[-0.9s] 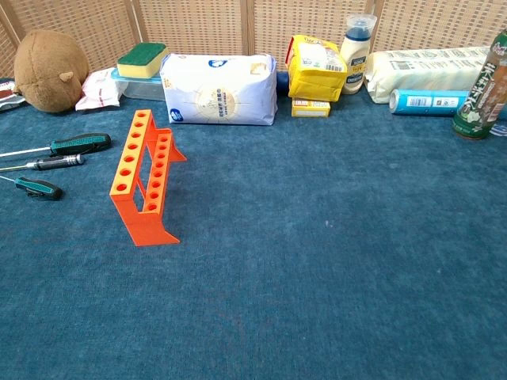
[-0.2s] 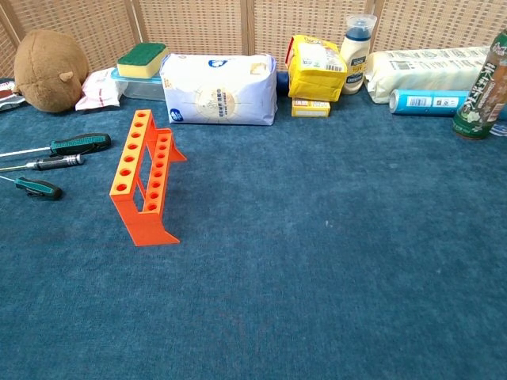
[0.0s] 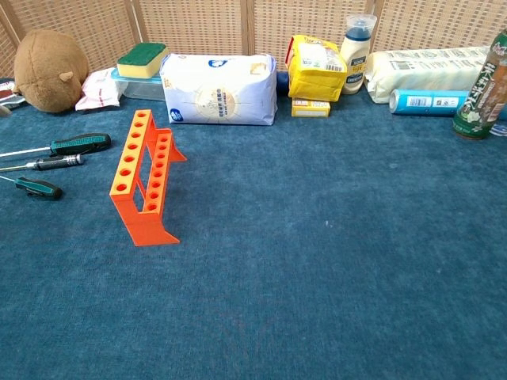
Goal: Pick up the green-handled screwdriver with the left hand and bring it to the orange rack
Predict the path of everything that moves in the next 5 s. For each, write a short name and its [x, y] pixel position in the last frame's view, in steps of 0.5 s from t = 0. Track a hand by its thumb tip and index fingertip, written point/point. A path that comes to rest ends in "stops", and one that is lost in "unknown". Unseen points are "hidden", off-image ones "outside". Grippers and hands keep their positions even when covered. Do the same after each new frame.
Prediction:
small green-handled screwdriver: [33, 187] [33, 187] [33, 187] [33, 187] [34, 187] [36, 187] [33, 179] [12, 155] [2, 140] [2, 146] [11, 154]
left robot hand: [0, 158]/[9, 113] [7, 199]/[47, 160] [22, 203]/[54, 173] [32, 200]/[59, 177] [36, 199]/[55, 184] [34, 201]/[53, 187] [28, 195]/[46, 182] outside outside outside outside

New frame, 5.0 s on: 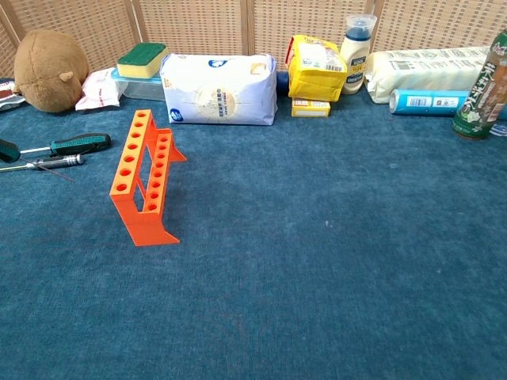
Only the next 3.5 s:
small green-handled screwdriver: [11, 154] [22, 136] [33, 132] [41, 136] [46, 139] [91, 166] [94, 165] [96, 164]
left robot hand: outside outside [0, 109]/[1, 82] [0, 117]/[8, 93] [0, 120]/[17, 99] [17, 122]/[71, 98] [22, 95]/[59, 81] [25, 79]/[52, 70]

